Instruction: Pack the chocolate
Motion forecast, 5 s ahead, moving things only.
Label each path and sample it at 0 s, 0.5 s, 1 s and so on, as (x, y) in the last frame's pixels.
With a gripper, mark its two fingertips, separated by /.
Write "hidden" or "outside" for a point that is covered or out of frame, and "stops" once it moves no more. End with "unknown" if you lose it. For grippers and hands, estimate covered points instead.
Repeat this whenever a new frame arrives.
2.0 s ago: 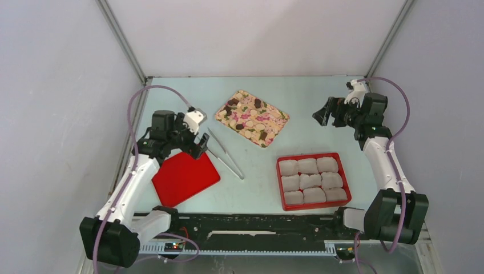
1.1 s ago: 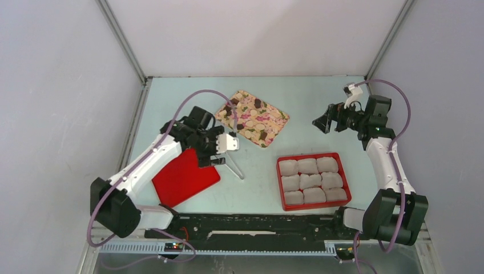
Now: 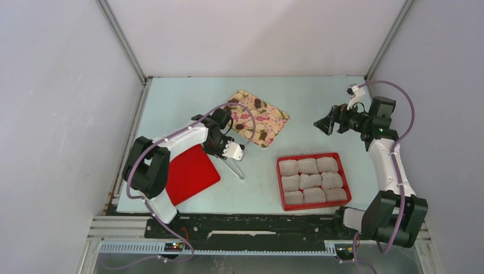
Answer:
metal tongs with white handle: (224, 156) (224, 157) (230, 154) (245, 158) (249, 161) (251, 161) (253, 162) (256, 163) (256, 163) (256, 163) (258, 168)
robot's left gripper: (216, 145)/(212, 153) (213, 147)/(210, 152) (216, 154)/(216, 154) (233, 164)/(233, 164) (241, 167)/(241, 167) (242, 168)/(242, 168) (239, 170)/(238, 176) (242, 167)/(241, 175) (234, 172)/(234, 176) (232, 175)/(232, 175) (229, 172)/(229, 172)
robot's right gripper: (315, 123)/(329, 117) (316, 123)/(330, 118) (316, 124)/(329, 120) (297, 137)/(307, 124) (277, 174)/(277, 153) (276, 168)/(276, 158) (277, 163)/(277, 158) (277, 163)/(278, 159) (278, 163)/(279, 158) (278, 164)/(279, 158) (278, 176)/(279, 156)

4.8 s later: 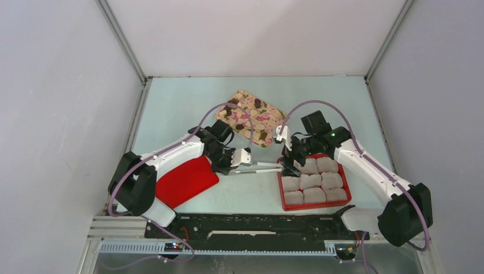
metal tongs with white handle: (257, 168) (261, 168) (265, 167) (264, 166) (262, 166) (263, 164) (274, 146) (278, 127) (278, 119) stops
robot's left gripper: (227, 174)/(227, 174) (232, 172)/(232, 172) (234, 171)/(234, 171) (232, 170)/(232, 170) (230, 170)/(230, 170) (229, 169)/(229, 170) (216, 150)/(218, 159) (205, 146)/(211, 152) (199, 143)/(208, 148) stops
robot's right gripper: (280, 174)/(281, 155) (273, 176)/(275, 157) (264, 173)/(265, 155) (259, 177)/(261, 162) (258, 175)/(259, 164) (259, 172)/(260, 166) (267, 160)/(268, 155) (276, 128)/(280, 122) (278, 125)/(283, 121) (275, 125)/(280, 122) (274, 126)/(279, 122)

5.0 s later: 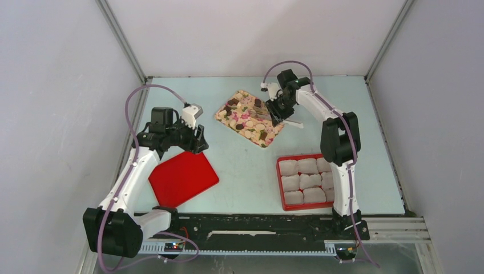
metal tongs with white handle: (275, 118) (281, 122) (308, 142) (324, 159) (323, 167) (322, 168) (321, 168) (320, 168) (320, 164) (304, 142) (288, 125)
round white chocolate: (253, 113) (257, 116) (278, 133) (290, 149) (289, 159) (288, 162) (287, 163) stops
robot's left gripper: (198, 140)/(208, 146) (199, 141)/(208, 147) (206, 146)/(215, 152) (210, 147)/(220, 154) (210, 148)/(220, 155) (211, 148)/(221, 156) (211, 148)/(221, 156) (211, 148)/(221, 157) (211, 148)/(221, 157) (202, 129)/(217, 142) (196, 123)/(212, 125)
robot's right gripper: (274, 126)/(279, 122) (277, 126)/(281, 123) (308, 144)/(312, 140) (323, 173)/(327, 168) (321, 174)/(325, 170) (320, 177)/(324, 172) (319, 176)/(323, 172) (318, 176)/(323, 171) (319, 175)/(323, 170) (302, 148)/(306, 142) (285, 129)/(290, 122)

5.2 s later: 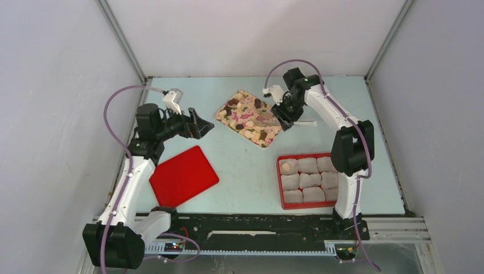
metal tongs with white handle: (284, 122) (284, 126) (301, 135) (328, 161) (335, 165) (337, 167) (326, 157) (306, 141) (285, 124) (276, 125) (289, 125)
oval white chocolate: (250, 124) (253, 123) (270, 130) (295, 153) (305, 159) (307, 162) (307, 163) (308, 164) stops
small white chocolate: (247, 118) (247, 118) (247, 118) (247, 118) (247, 118) (247, 118) (247, 118) (247, 118) (247, 118) (248, 118) (258, 116)
robot's left gripper: (198, 121)/(213, 124) (198, 119)/(213, 123) (200, 121)/(214, 126) (204, 126)/(216, 129) (204, 127)/(216, 131) (204, 127)/(216, 131) (204, 127)/(216, 131) (199, 130)/(212, 136) (187, 134)/(203, 142) stops
robot's right gripper: (284, 130)/(289, 124) (286, 135)/(289, 131) (301, 132)/(304, 128) (329, 172)/(333, 168) (334, 175)/(339, 171) (335, 176)/(340, 173) (334, 176)/(339, 172) (316, 160)/(320, 155) (284, 132)/(289, 126) (275, 133)/(280, 129) (275, 131)/(278, 128)

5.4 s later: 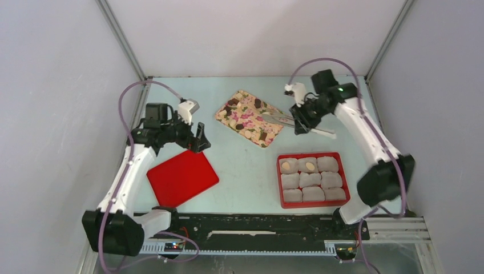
metal tongs with white handle: (298, 125) (320, 143) (341, 162) (355, 173) (354, 172) (335, 157) (305, 140) (275, 127) (274, 129) (274, 131) (302, 152)
small white chocolate: (265, 115) (289, 133) (313, 151) (328, 162) (328, 162) (329, 165) (330, 167) hidden hidden hidden hidden
oval white chocolate: (247, 133) (247, 133) (247, 133) (247, 133) (247, 133) (247, 133) (247, 133) (247, 133) (247, 132) (247, 132) (271, 150)
robot's left gripper: (195, 136)/(210, 144) (210, 135)/(224, 145) (211, 136)/(224, 146) (210, 136)/(224, 146) (210, 136)/(224, 146) (210, 136)/(223, 147) (202, 134)/(217, 147) stops
robot's right gripper: (296, 133)/(300, 129) (342, 171)/(348, 167) (356, 180)/(362, 177) (353, 180)/(359, 178) (352, 180)/(359, 177) (350, 172)/(357, 168) (298, 145)/(303, 139) (273, 135)/(277, 130) (275, 138)/(279, 133) (274, 139)/(277, 135) (300, 139)/(304, 135)

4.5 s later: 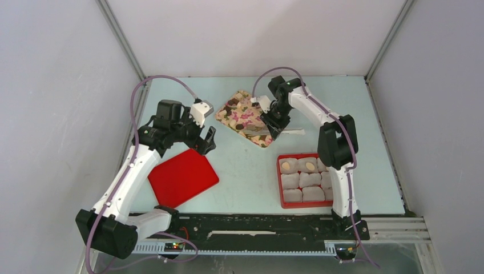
metal tongs with white handle: (274, 131) (305, 154) (324, 176) (322, 176) (321, 179) (320, 178) (321, 179) (319, 160) (288, 118) (268, 111) (261, 111)
oval white chocolate: (247, 132) (273, 152) (290, 174) (290, 175) (289, 178) stops
robot's left gripper: (200, 132)/(215, 146) (203, 134)/(218, 147) (206, 136)/(220, 148) (205, 135)/(219, 147) (205, 135)/(220, 147) (205, 137)/(219, 149) (205, 137)/(219, 149) (205, 138)/(219, 150) (199, 137)/(214, 149) (191, 142)/(208, 155) (190, 143)/(207, 155)
robot's right gripper: (274, 139)/(277, 135) (304, 143)/(308, 138) (324, 182)/(327, 177) (322, 183)/(325, 178) (322, 186)/(324, 181) (322, 186)/(325, 180) (320, 186)/(324, 179) (319, 171)/(322, 164) (286, 126)/(291, 121) (261, 116)/(266, 112) (259, 119)/(264, 116)

